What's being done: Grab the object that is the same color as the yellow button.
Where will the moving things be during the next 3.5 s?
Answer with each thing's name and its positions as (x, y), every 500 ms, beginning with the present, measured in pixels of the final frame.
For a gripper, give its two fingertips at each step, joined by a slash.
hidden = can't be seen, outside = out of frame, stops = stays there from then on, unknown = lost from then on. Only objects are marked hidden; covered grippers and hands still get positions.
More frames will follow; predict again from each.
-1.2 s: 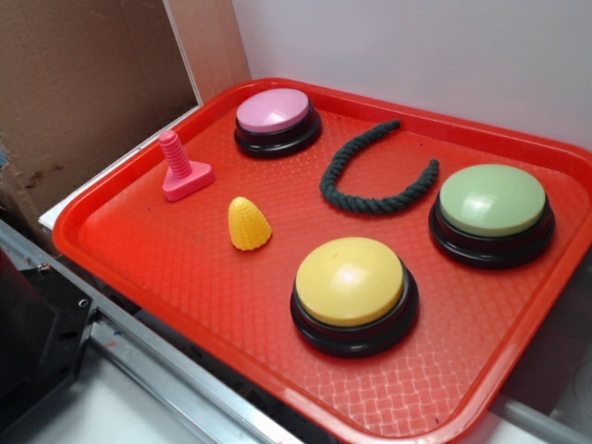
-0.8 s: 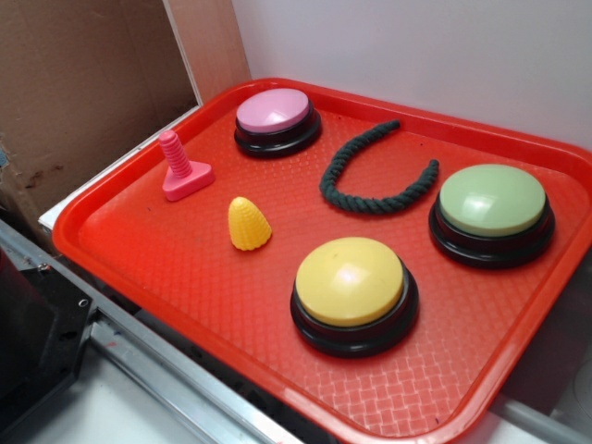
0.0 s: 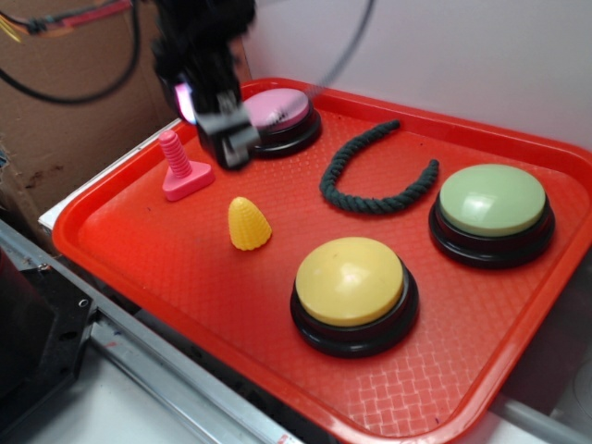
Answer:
yellow toy corn: (249, 225) (249, 225) hidden (249, 225) (249, 225) (243, 221) (212, 201) (109, 92)
robot's right gripper: (199, 113)/(233, 148) (236, 167)/(263, 210) (233, 212)/(257, 255) (214, 214)/(241, 257) (228, 218)/(255, 259) (247, 227)/(268, 258) (214, 202)/(236, 226) (78, 80)/(117, 93)

